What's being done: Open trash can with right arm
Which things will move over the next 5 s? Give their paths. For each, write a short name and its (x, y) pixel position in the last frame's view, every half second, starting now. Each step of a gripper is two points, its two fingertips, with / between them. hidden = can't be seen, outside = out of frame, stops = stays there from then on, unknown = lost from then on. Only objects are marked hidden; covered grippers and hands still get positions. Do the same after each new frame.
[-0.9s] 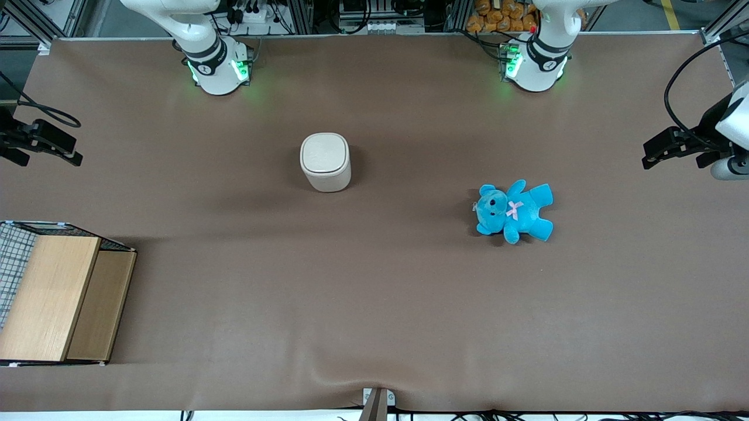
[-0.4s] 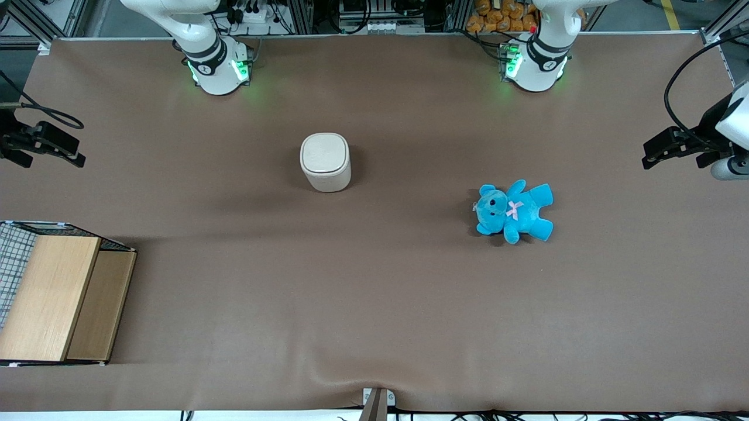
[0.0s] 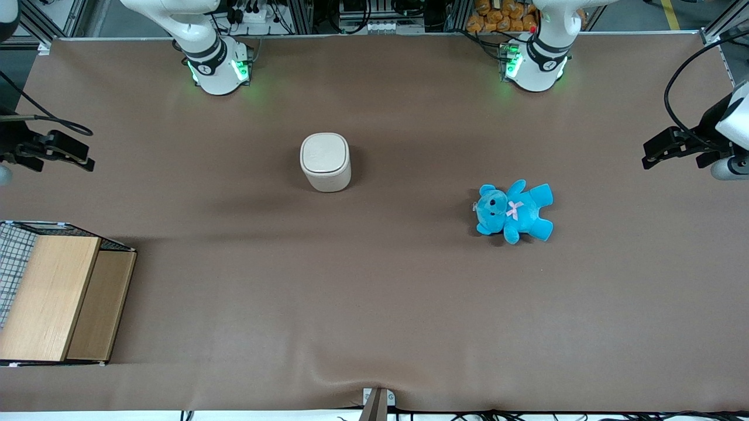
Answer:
gripper: (44, 167)/(91, 167) (79, 160)/(125, 157) (165, 146)/(192, 144) (226, 136)/(227, 136) (270, 138)/(270, 138) (297, 137)/(298, 137) (304, 145)/(304, 145) (308, 155)/(308, 155) stops

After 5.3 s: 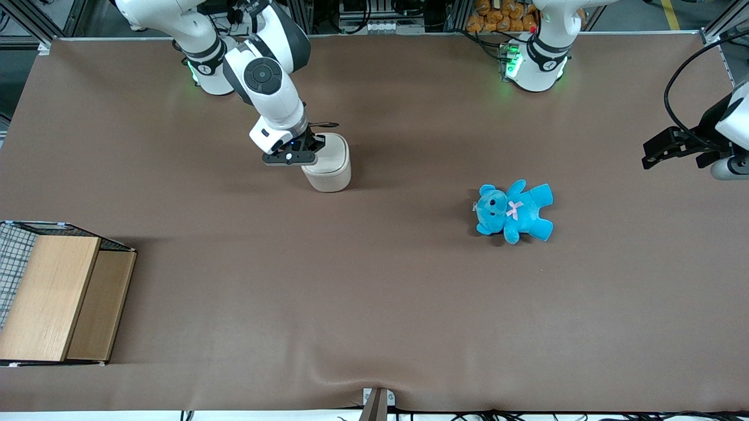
gripper: (307, 156)/(308, 156) (308, 152)/(309, 152) (319, 143)/(320, 143) (315, 131)/(335, 132) (255, 148)/(291, 156) (213, 163)/(248, 172) (190, 165)/(227, 171) (111, 150)/(155, 151) (67, 142)/(113, 140) (43, 140)/(91, 137) (29, 136)/(80, 133)

